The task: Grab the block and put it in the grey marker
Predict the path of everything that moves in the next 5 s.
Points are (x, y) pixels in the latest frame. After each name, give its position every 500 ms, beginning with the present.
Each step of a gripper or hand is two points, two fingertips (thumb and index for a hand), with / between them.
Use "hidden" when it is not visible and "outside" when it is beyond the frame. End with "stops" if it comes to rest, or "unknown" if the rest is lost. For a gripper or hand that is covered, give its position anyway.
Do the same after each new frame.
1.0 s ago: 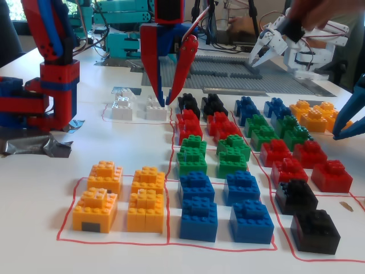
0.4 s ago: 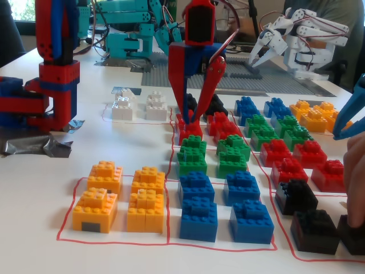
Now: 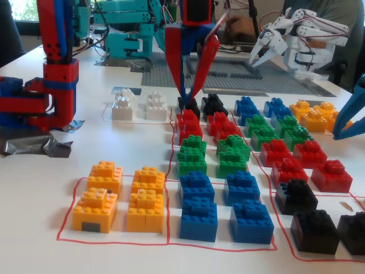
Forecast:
black block: (190, 110) (190, 110) (190, 110) (190, 110) (190, 110) (189, 110) (186, 110) (183, 104) (184, 84) (174, 63) (144, 51)
blue block: (275, 108) (275, 108) (275, 108) (275, 108) (275, 108) (275, 108) (275, 108) (275, 108) (275, 108) (274, 103) (273, 90)
left gripper: (185, 103)/(188, 103) (169, 91)/(200, 89) (165, 98)/(190, 98) (170, 101)/(200, 101) (172, 107)/(201, 106) (172, 110)/(200, 109) (171, 113)/(197, 112) (170, 106)/(195, 106) (171, 86)/(195, 85) (162, 67)/(183, 64) (133, 56)/(148, 52)
human hand: outside outside (354, 212)/(295, 180) outside outside (327, 190)/(282, 178) (318, 191)/(283, 188) outside (307, 111)/(278, 111) (301, 116)/(276, 115) (287, 93)/(271, 97)

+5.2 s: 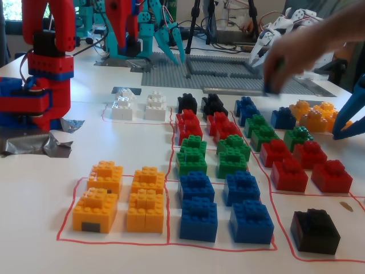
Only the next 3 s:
black block: (132, 47) (117, 70) (118, 78) (119, 85) stops
left gripper: (122, 52)/(135, 47) (113, 73)/(121, 70) (115, 81)/(122, 78) (117, 87)/(123, 85) (116, 78)/(121, 75) (129, 60)/(133, 58) (140, 48)/(143, 46)
human hand: (282, 84)/(269, 90) outside outside outside (332, 146)/(300, 143) outside outside

